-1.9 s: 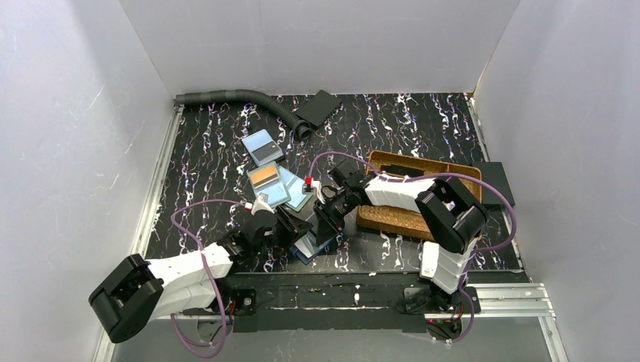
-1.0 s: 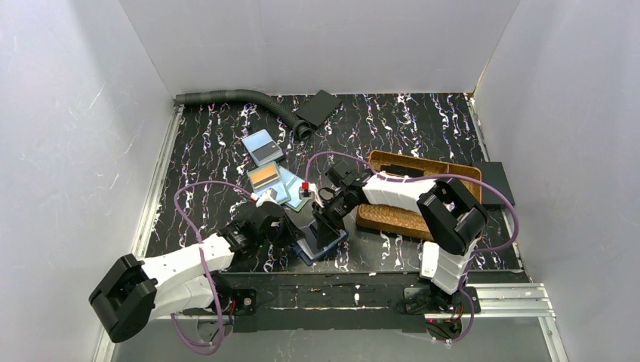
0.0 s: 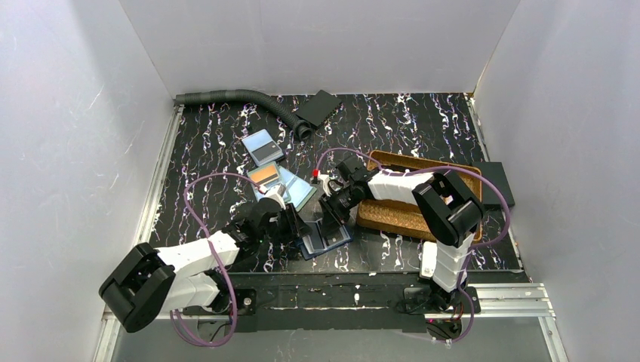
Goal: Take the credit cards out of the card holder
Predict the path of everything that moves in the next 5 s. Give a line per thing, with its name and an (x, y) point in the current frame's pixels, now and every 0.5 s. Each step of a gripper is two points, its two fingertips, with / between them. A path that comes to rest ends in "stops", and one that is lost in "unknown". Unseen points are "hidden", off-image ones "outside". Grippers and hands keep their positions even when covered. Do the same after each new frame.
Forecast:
blue card holder: (324, 238) (322, 238) (321, 237) (323, 236) (323, 232) (324, 225) (325, 224) (326, 223) (324, 225) stops
robot's left gripper: (304, 230)/(311, 229) (311, 232)/(311, 232) (308, 229)/(309, 229) (312, 230)/(313, 230) (314, 227)/(315, 227) (319, 221)/(319, 222) (319, 219)/(319, 220) (317, 219)/(318, 219) (310, 218)/(313, 219) (310, 224)/(310, 224) (304, 222)/(308, 223)
robot's right gripper: (321, 234)/(322, 233) (322, 236)/(323, 234) (321, 226)/(321, 222) (321, 232)/(322, 230) (325, 223)/(326, 221) stops

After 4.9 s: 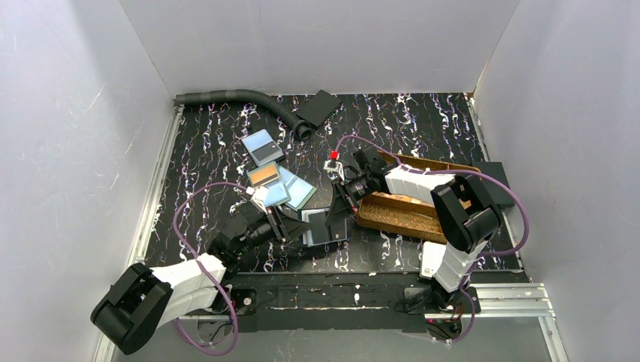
blue card holder: (324, 227) (322, 230) (323, 232) (324, 232) (324, 232) (323, 232) (319, 236) (306, 241) (299, 241) stops
black credit card: (337, 226) (336, 228) (336, 230) (337, 230) (337, 230) (336, 230) (330, 233) (328, 236) (334, 233) (340, 225) (346, 214)
robot's left gripper: (308, 223)/(312, 224) (291, 218)/(298, 219) (306, 225)/(313, 223) (311, 227)/(318, 225) (308, 228)/(316, 226) (315, 229)/(315, 229) (307, 232)/(308, 232) (300, 234)/(300, 234) (298, 231)/(298, 231) (294, 233)/(295, 233) (279, 233)/(292, 227)
robot's right gripper: (325, 223)/(325, 223) (325, 225)/(325, 225) (325, 226)/(325, 226) (326, 227)/(326, 227) (325, 227)/(325, 227) (326, 227)/(326, 227) (325, 229)/(325, 229) (330, 232)/(330, 232) (336, 226)/(336, 226) (343, 228)/(343, 228) (351, 210)/(351, 210)

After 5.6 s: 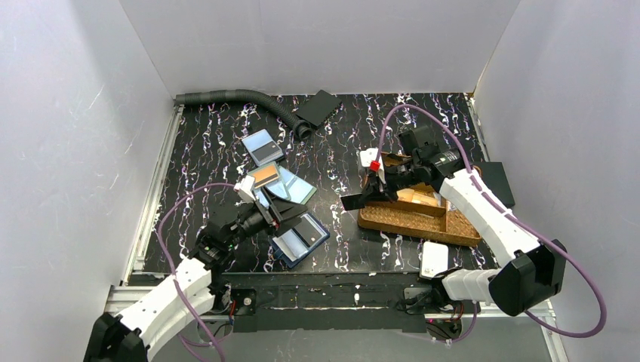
black credit card: (352, 202) (353, 195) (355, 188) (350, 192) (344, 198) (339, 203) (344, 198) (348, 197) (351, 201) (367, 176) (392, 162)
robot's left gripper: (302, 219)/(307, 206) (333, 203)/(332, 180) (348, 199)/(346, 178) (359, 181)/(359, 180) (344, 183)/(344, 182) (342, 196)/(343, 196) (348, 190)/(349, 190) (351, 188)/(351, 188) (343, 184)/(348, 186) (304, 194)/(317, 201) (300, 175)/(324, 184)
robot's right gripper: (358, 200)/(358, 200) (362, 191)/(362, 191) (361, 185)/(361, 185) (360, 187)/(360, 186) (367, 214)/(364, 181) (353, 204)/(357, 194) (351, 203)/(352, 199) (350, 199)/(350, 197) (351, 201)/(351, 201) (369, 177)/(369, 177) (408, 152)/(408, 152)

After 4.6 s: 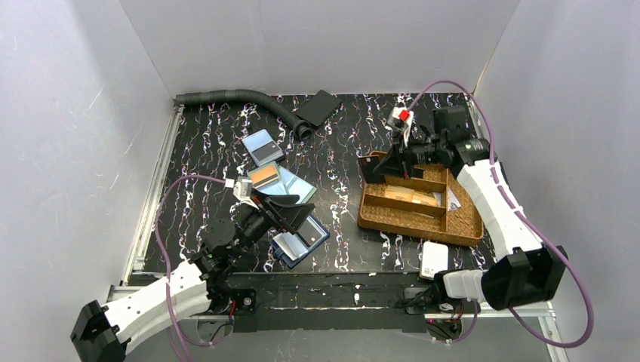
black credit card: (371, 169) (397, 160) (423, 152) (419, 157) (412, 162) (406, 168) stops
robot's left gripper: (299, 195)/(314, 203) (300, 171)/(324, 179) (295, 153)/(323, 158) (294, 149)/(322, 158) (293, 149)/(320, 157) (294, 148)/(321, 156) (291, 152)/(318, 159) (283, 160)/(311, 160) (281, 187)/(306, 177) (288, 214)/(311, 204) (303, 227)/(319, 220)
robot's right gripper: (373, 170)/(373, 170) (416, 152)/(416, 152) (430, 152)/(430, 152) (423, 153)/(423, 153) (411, 160)/(411, 160) (410, 165)/(410, 165) (408, 169)/(408, 169) (411, 165)/(412, 160) (406, 158)/(408, 151) (377, 181)/(378, 174) (349, 207)/(351, 200)

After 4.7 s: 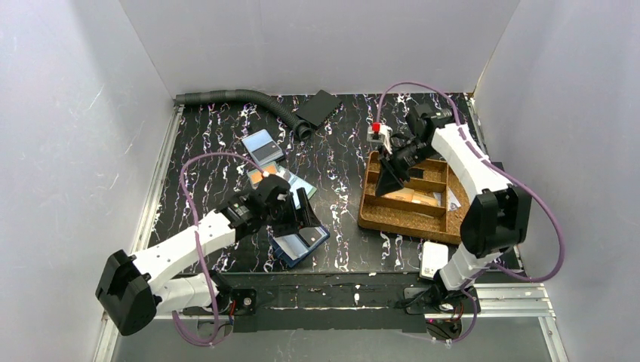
robot's left gripper: (298, 229)/(318, 222) (299, 231)/(311, 225) (295, 237)/(303, 232) (294, 238)/(302, 232) (296, 238)/(304, 232) (298, 238)/(305, 232) (298, 239)/(304, 232) (299, 239)/(304, 233) (300, 238)/(302, 234) stops
robot's right gripper: (374, 195)/(375, 189) (336, 204)/(338, 198) (311, 224)/(313, 222) (308, 226)/(310, 224) (309, 224)/(312, 223) (310, 227)/(312, 226) stops

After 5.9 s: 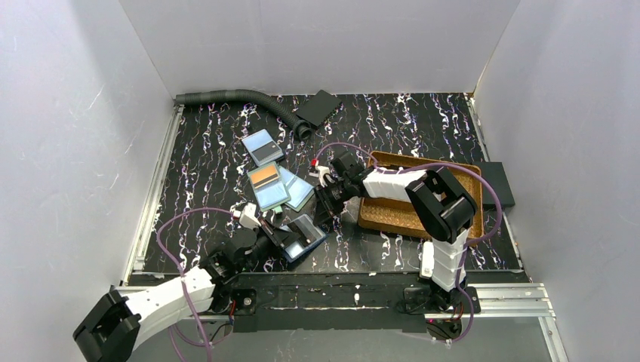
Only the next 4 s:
black credit card: (296, 237) (288, 244) (286, 244) (309, 237) (329, 228) (341, 223) (348, 213) (359, 194) (363, 186)
robot's left gripper: (299, 235)/(299, 235) (286, 246)/(287, 245) (283, 247)/(284, 247) (304, 240)/(304, 241) (323, 231)/(324, 231) (338, 224)/(338, 224) (329, 208)/(340, 219) (307, 210)/(322, 218) (314, 209)/(326, 214)
robot's right gripper: (314, 224)/(315, 224) (318, 225)/(319, 224) (321, 221)/(322, 217) (341, 233)/(337, 217) (352, 226)/(346, 204) (348, 223)/(345, 211) (352, 209)/(352, 209) (367, 190)/(367, 190) (370, 180)/(370, 180)

